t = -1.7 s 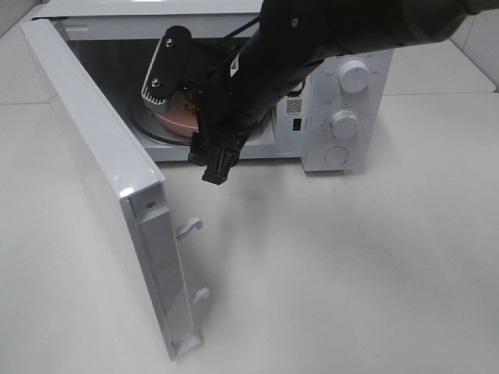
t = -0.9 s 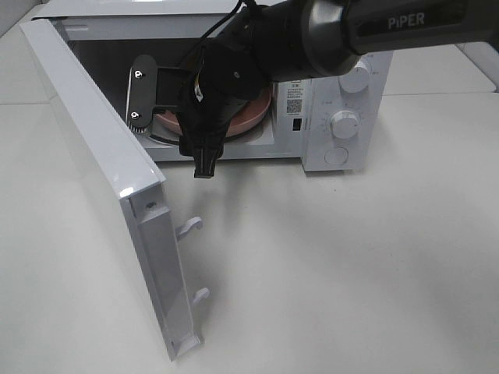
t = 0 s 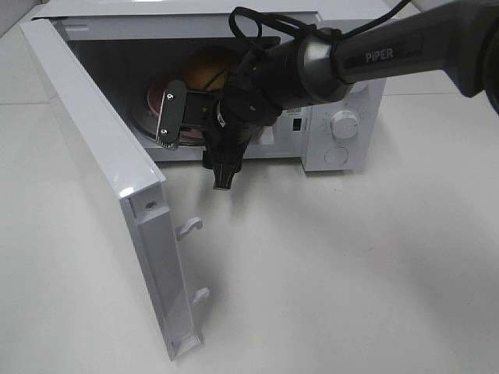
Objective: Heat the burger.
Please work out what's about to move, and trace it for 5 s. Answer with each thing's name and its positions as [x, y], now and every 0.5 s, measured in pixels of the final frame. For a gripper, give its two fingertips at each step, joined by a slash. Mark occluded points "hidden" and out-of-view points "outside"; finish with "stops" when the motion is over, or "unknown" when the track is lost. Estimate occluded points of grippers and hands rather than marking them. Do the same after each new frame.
pink plate: [209, 110] [209, 110] [209, 110] [209, 110] [207, 119] [206, 128] [218, 143] [250, 164] [283, 185] [339, 199] [412, 208]
burger: [214, 83] [214, 85] [214, 86] [214, 87] [213, 94] [211, 102] [221, 116] [250, 138] [279, 160] [338, 174] [416, 185]
right gripper: [205, 160]/[209, 117] [207, 151]/[209, 126] [208, 143]/[209, 133] [207, 143]/[208, 134] [216, 153]/[216, 144] [225, 163]/[223, 154] [247, 178]/[244, 169] [288, 200]/[285, 191] [330, 222]/[325, 213] [381, 236]/[378, 226] [440, 245]/[438, 235]

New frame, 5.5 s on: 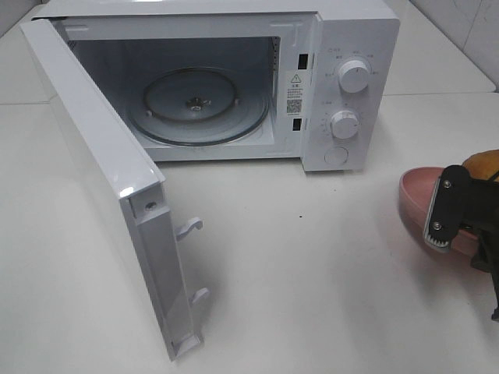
burger: [494, 195] [488, 199] stops
right gripper: [497, 253]/[497, 243] [472, 264]/[481, 236] [419, 235]/[456, 195] [445, 185]/[478, 153] outside outside outside outside outside outside outside

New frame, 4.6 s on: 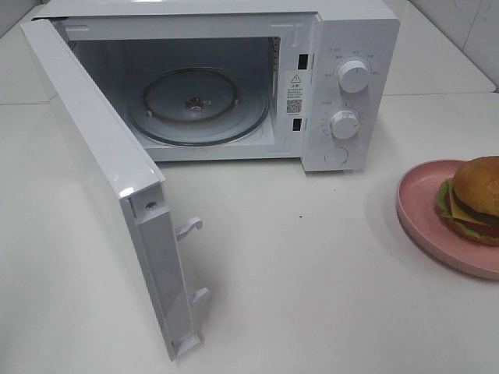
white microwave door: [111, 178] [111, 178] [111, 178] [113, 176] [142, 159] [170, 134] [182, 111] [182, 102] stops
left gripper: outside outside outside [20, 159]/[13, 180] [95, 172]/[85, 164] [141, 160]/[128, 144] [184, 142]/[168, 129] [231, 132]/[211, 122] [273, 123]/[251, 119] [316, 114]/[290, 115] [278, 113]/[260, 118]

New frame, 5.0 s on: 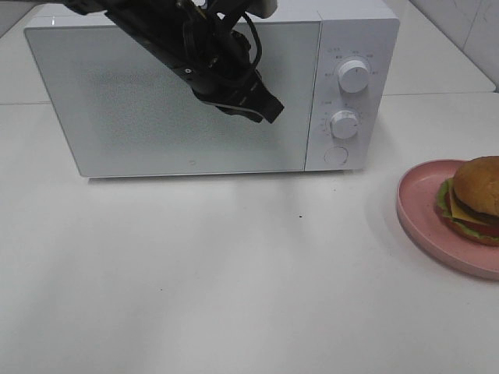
left gripper: [278, 113]/[260, 118] [220, 114]/[188, 145] [146, 75]/[104, 115] outside outside outside outside outside outside outside outside

